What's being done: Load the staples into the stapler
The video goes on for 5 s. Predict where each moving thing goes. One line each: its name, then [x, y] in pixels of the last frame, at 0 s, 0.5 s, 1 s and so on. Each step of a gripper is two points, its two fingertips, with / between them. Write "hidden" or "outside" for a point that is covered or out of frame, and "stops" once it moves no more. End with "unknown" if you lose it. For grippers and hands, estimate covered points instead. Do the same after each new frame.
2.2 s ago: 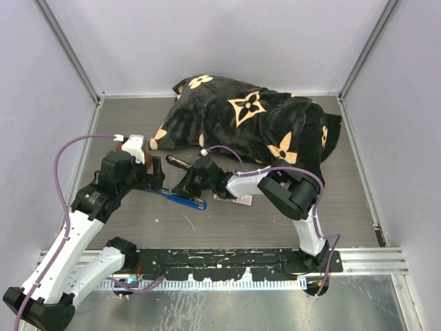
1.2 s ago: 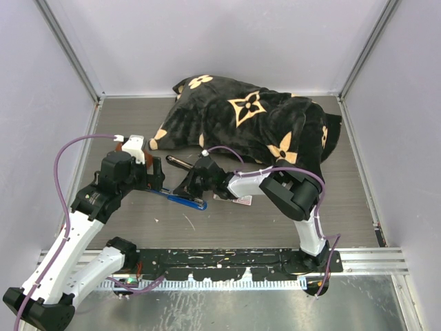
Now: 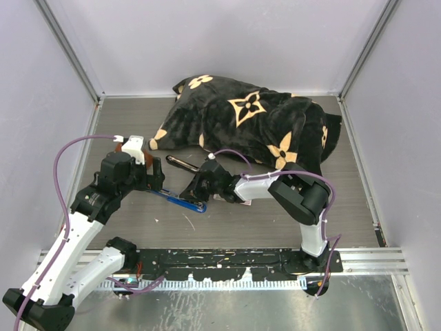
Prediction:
robot's right gripper: [180, 197]/[182, 198] [181, 196]/[186, 199] [188, 193]/[194, 196] [178, 188]/[185, 184] [185, 200]/[192, 193] [185, 199]/[190, 193] [184, 200]/[189, 194] [182, 197]/[184, 195] [183, 192]/[184, 191] [181, 193]/[185, 189] [183, 196]/[187, 193]

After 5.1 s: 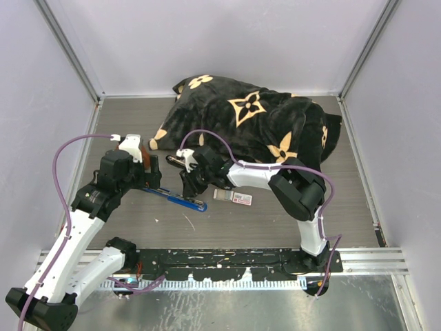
robot's right gripper: [184, 196]/[187, 193] [184, 198]/[186, 196] [185, 195]/[187, 194] [190, 192]/[191, 191] [211, 187]/[212, 186] [244, 191]/[245, 191] [244, 197]/[245, 196] [243, 196]/[245, 195] [245, 192]/[247, 192] [243, 196]/[246, 194] [238, 198]/[243, 194]

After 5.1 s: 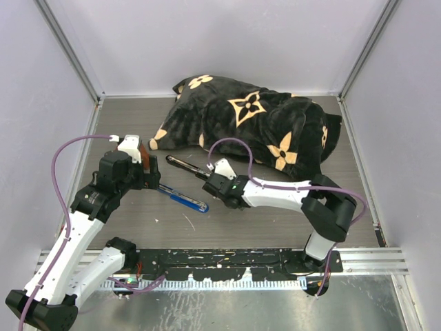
robot's right gripper: [237, 196]/[243, 193] [241, 198]/[250, 195] [242, 197]/[249, 195] [243, 197]/[248, 196] [243, 197]/[247, 197] [237, 193]/[240, 192] [199, 189]/[201, 187] [191, 198]/[193, 195] [189, 202]/[191, 199] stops

